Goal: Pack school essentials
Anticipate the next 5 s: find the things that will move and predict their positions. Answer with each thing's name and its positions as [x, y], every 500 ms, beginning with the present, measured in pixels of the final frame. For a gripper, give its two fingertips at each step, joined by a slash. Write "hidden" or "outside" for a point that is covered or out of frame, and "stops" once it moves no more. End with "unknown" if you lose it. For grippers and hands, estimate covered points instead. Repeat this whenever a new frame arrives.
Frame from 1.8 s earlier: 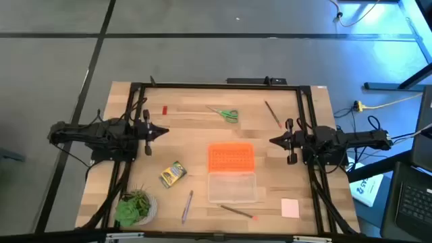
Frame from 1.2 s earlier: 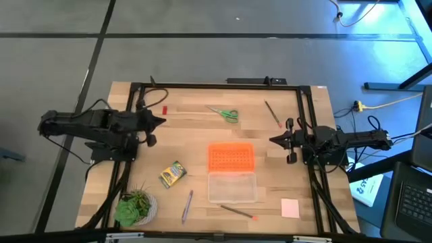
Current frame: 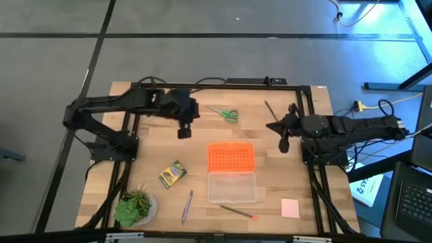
robot's left gripper: [200, 116]/[200, 116] [210, 111]/[210, 114] [213, 109]/[213, 114] [224, 114]/[224, 118] [230, 118]/[229, 122] [230, 120]/[230, 124] [232, 120]/[232, 124] [231, 119]/[231, 123] [230, 118]/[230, 122] [231, 120]/[231, 125] [230, 125]/[230, 129]

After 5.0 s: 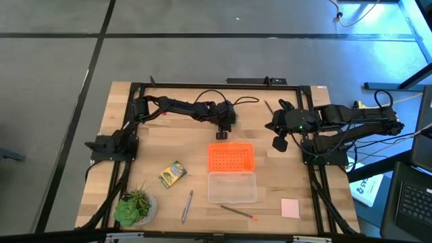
robot's left gripper: [230, 125]/[230, 129] [230, 125]/[229, 129] [229, 124]/[229, 128] [229, 124]/[229, 128] [230, 128]/[230, 128] [230, 128]/[230, 128] [228, 128]/[228, 128] [229, 132]/[229, 132] [230, 131]/[230, 131] [230, 151]/[230, 151] [232, 178]/[232, 178]

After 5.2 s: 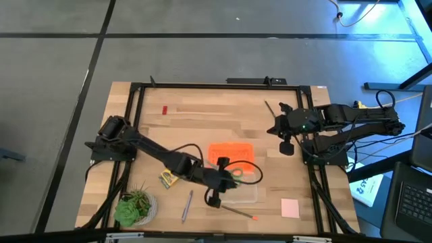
green-handled scissors: [227, 172] [232, 185] [232, 185] [231, 186] stops
robot's left gripper: [236, 187]/[236, 188] [243, 199]/[243, 199] [242, 200]/[242, 200] [241, 198]/[241, 198] [241, 196]/[241, 196] [241, 192]/[241, 192] [241, 191]/[241, 193] [242, 188]/[242, 192] [228, 166]/[228, 170] [205, 121]/[206, 124] [203, 118]/[204, 121]
robot's right gripper: [267, 133]/[267, 132] [267, 133]/[267, 132] [267, 133]/[267, 132] [270, 150]/[270, 149] [275, 160]/[275, 160] [275, 160]/[275, 160] [275, 160]/[275, 160] [273, 156]/[273, 156] [274, 137]/[274, 137] [283, 127]/[284, 126] [277, 124]/[282, 121]

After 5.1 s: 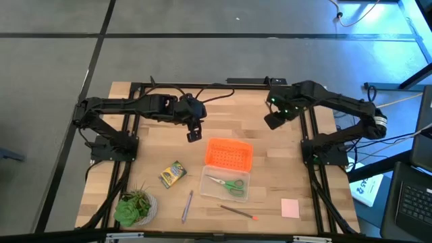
dark pencil with pink eraser cap: [273, 114] [273, 114] [273, 114] hidden hidden hidden [272, 115] [268, 115] [251, 124] [233, 140] [227, 168]
robot's left gripper: [202, 118]/[203, 121] [199, 119]/[200, 122] [199, 119]/[200, 123] [200, 120]/[200, 123] [200, 120]/[200, 123] [200, 120]/[200, 123] [200, 120]/[200, 123] [200, 120]/[200, 123] [198, 121]/[199, 124] [195, 136]/[196, 139] [194, 148]/[195, 152]
robot's right gripper: [277, 122]/[283, 118] [274, 117]/[281, 114] [276, 123]/[282, 120] [276, 124]/[282, 121] [276, 126]/[282, 123] [277, 128]/[281, 125] [278, 127]/[280, 126] [275, 125]/[276, 124] [263, 126]/[264, 125] [243, 151]/[244, 150] [239, 180]/[240, 178]

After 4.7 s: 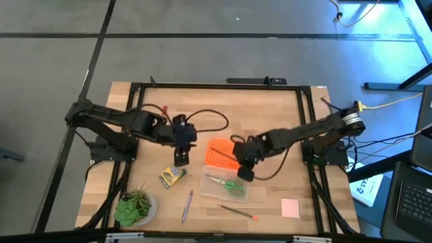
dark pencil with pink eraser cap: [227, 155] [227, 176] stops
robot's left gripper: [196, 142]/[196, 146] [194, 151]/[194, 155] [193, 155]/[193, 159] [193, 155]/[193, 159] [189, 151]/[190, 155] [187, 154]/[188, 157] [186, 154]/[187, 158] [183, 161]/[184, 165] [182, 165]/[182, 170] stops
robot's right gripper: [240, 166]/[240, 164] [240, 182]/[241, 180] [242, 179]/[242, 177] [241, 178]/[242, 174] [241, 178]/[241, 174] [252, 189]/[252, 184] [256, 201]/[257, 196] [257, 213]/[257, 208] [256, 223]/[255, 218] [253, 220]/[253, 215] [251, 219]/[252, 214]

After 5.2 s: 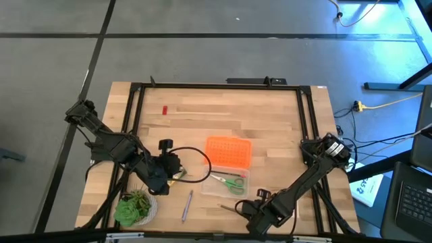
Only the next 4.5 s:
dark pencil with orange eraser cap: [238, 212] [238, 212] [238, 212] [238, 211] [239, 209] [239, 206] [240, 203] [238, 204] [233, 203] [226, 191]
robot's right gripper: [253, 220]/[255, 213] [253, 221]/[254, 213] [253, 221]/[254, 213] [255, 219]/[257, 211] [256, 211]/[258, 203] [257, 208]/[258, 203] [257, 206]/[257, 204] [255, 208]/[256, 206] [250, 216]/[251, 213] [244, 203]/[245, 200]

